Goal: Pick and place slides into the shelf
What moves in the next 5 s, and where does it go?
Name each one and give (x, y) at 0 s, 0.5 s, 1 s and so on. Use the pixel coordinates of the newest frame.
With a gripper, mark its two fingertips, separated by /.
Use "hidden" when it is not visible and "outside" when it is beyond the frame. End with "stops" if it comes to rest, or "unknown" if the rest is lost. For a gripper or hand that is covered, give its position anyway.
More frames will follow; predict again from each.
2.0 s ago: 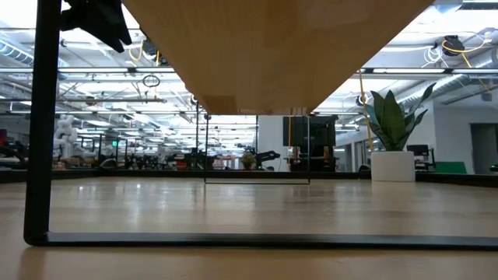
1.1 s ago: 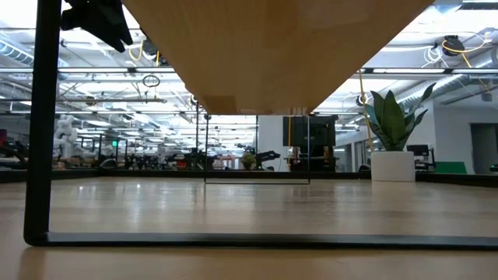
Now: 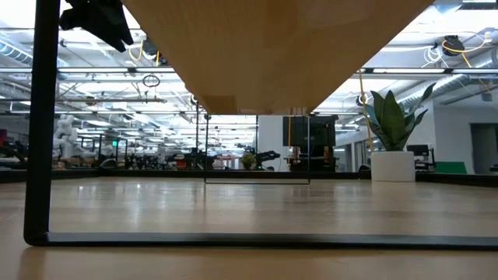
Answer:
wooden shelf with black metal legs: (263, 109) (263, 109) (263, 109) (263, 109) (263, 109) (263, 109) (264, 109) (265, 108) (267, 108) (272, 107) (276, 107)
robot's right gripper: (259, 13)/(259, 13) (258, 26)/(258, 26) (256, 29)/(256, 29) (256, 21)/(256, 21) (252, 9)/(252, 9) (251, 19)/(252, 19) (251, 25)/(251, 26) (249, 33)/(249, 33) (246, 37)/(246, 38) (246, 38)/(246, 38) (249, 42)/(249, 42)

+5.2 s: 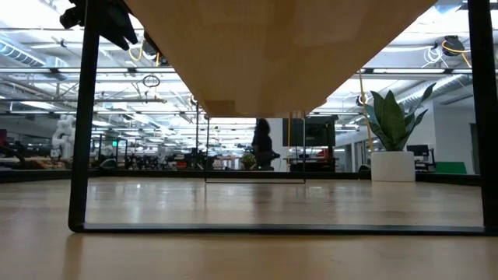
wooden shelf with black metal legs: (277, 107) (277, 107) (280, 106) (283, 105) (283, 104) (282, 104) (282, 104) (283, 103) (284, 103) (285, 103) (299, 104)
pink slide sandal: (267, 95) (267, 95) (266, 96) (265, 97) hidden hidden hidden (272, 88) (274, 86) (275, 85) (279, 84)
robot's left gripper: (128, 48)/(135, 44) (132, 46)/(140, 41) (137, 43)/(145, 37) (137, 43)/(145, 38) (137, 43)/(145, 37) (137, 43)/(145, 37) (137, 43)/(145, 37) (139, 42)/(146, 36) (142, 39)/(150, 33) stops
robot's right gripper: (249, 39)/(249, 39) (253, 47)/(254, 47) (254, 54)/(255, 54) (252, 54)/(252, 55) (250, 54)/(250, 54) (248, 52)/(248, 52) (251, 50)/(251, 50) (255, 53)/(255, 53) (255, 41)/(255, 41) (261, 32)/(261, 32) (266, 30)/(266, 30)

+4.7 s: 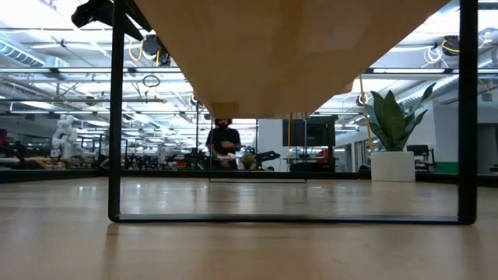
wooden shelf with black metal legs: (285, 103) (299, 104) (299, 104) (299, 104) (299, 104) (298, 105) (296, 106) stops
robot's right gripper: (263, 31)/(263, 31) (267, 31)/(267, 31) (264, 40)/(264, 40) (262, 37)/(262, 38) (263, 34)/(263, 34) (258, 29)/(258, 29) (259, 35)/(259, 35) (254, 29)/(254, 30) (258, 22)/(258, 23) (256, 18)/(257, 20) (257, 18)/(257, 20)

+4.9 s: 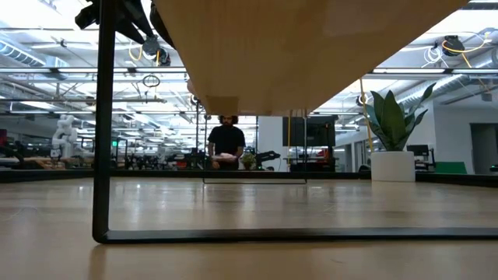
robot's right gripper: (257, 18)/(258, 20) (255, 21)/(255, 23) (256, 19)/(257, 21) (256, 18)/(257, 22) (254, 12)/(259, 28) (253, 11)/(260, 27) (256, 8)/(263, 24) (259, 5)/(265, 21) (259, 8)/(264, 24) outside/(253, 16) outside/(250, 16)

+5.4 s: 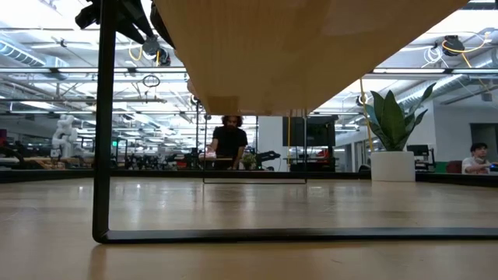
robot's left gripper: (143, 42)/(151, 37) (143, 42)/(151, 37) (143, 42)/(151, 37) (143, 42)/(151, 37) (143, 42)/(151, 37) (162, 33)/(167, 28) (178, 61)/(176, 60) (168, 49)/(159, 53) (172, 37)/(162, 44) (179, 22)/(168, 30) (185, 41)/(174, 51)
robot's right gripper: (244, 2)/(249, 20) outside/(253, 14) outside/(261, 10) outside/(264, 11) outside/(268, 15) outside outside outside outside outside outside

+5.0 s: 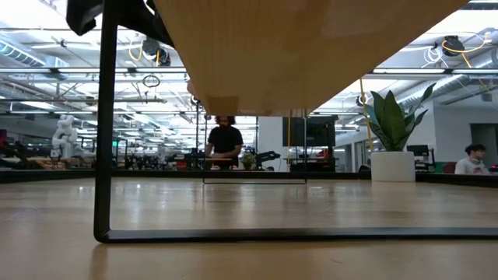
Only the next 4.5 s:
wooden shelf with black metal legs: (294, 108) (294, 108) (296, 107) (296, 107) (296, 107) (296, 107) (296, 107) (298, 107) (304, 106) (304, 106)
pink slide sandal: (271, 82) (271, 82) (273, 83) (273, 83) (273, 83) (273, 83) (273, 83) (275, 83) (282, 85) (282, 85)
pink slide sandal: hidden hidden hidden hidden (274, 53) (272, 53) (273, 53) (276, 55) (285, 58) (285, 58)
robot's left gripper: (185, 41)/(174, 51) (187, 44)/(176, 54) (189, 46)/(184, 52) (186, 50)/(185, 50) (183, 43)/(183, 43) (182, 43)/(182, 43) (188, 43)/(185, 45) (194, 42)/(187, 47) (203, 41)/(196, 46) (190, 46)/(186, 52)

